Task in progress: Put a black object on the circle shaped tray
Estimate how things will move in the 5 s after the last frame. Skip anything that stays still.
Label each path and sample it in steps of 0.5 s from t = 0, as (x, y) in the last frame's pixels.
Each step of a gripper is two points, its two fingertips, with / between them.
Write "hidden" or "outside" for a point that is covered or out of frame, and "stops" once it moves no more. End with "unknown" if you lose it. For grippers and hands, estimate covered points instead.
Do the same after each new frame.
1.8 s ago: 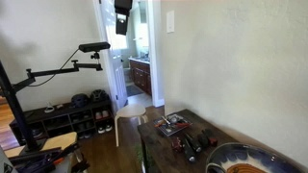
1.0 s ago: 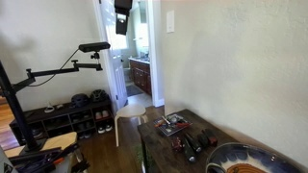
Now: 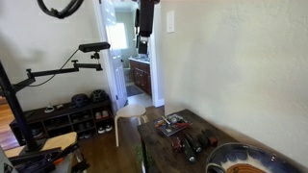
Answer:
gripper: (143, 53)/(140, 48) (155, 81)/(151, 73) (155, 85)/(150, 77) (159, 93)/(155, 84) (170, 110)/(168, 99) (171, 119)/(173, 108) (171, 121)/(174, 109) (176, 133)/(184, 121) (178, 144)/(189, 132) (173, 152)/(189, 143) (176, 157)/(192, 148)

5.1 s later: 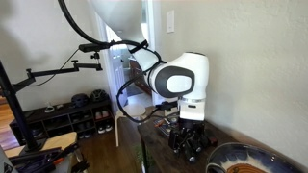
black flashlight: (188, 150) (189, 150) (189, 150) (192, 145) (196, 139) (201, 126) (215, 132) (230, 144) (238, 156) (244, 165) (244, 166)
gripper: (178, 157)/(194, 148) (182, 161)/(199, 152) (186, 161)/(200, 154) (190, 158)/(198, 155) (192, 152)/(200, 149) (197, 135)/(205, 131) (211, 140)/(219, 135) (229, 156)/(239, 151) (244, 168)/(253, 162) (249, 171)/(264, 159) (231, 151)/(246, 139)

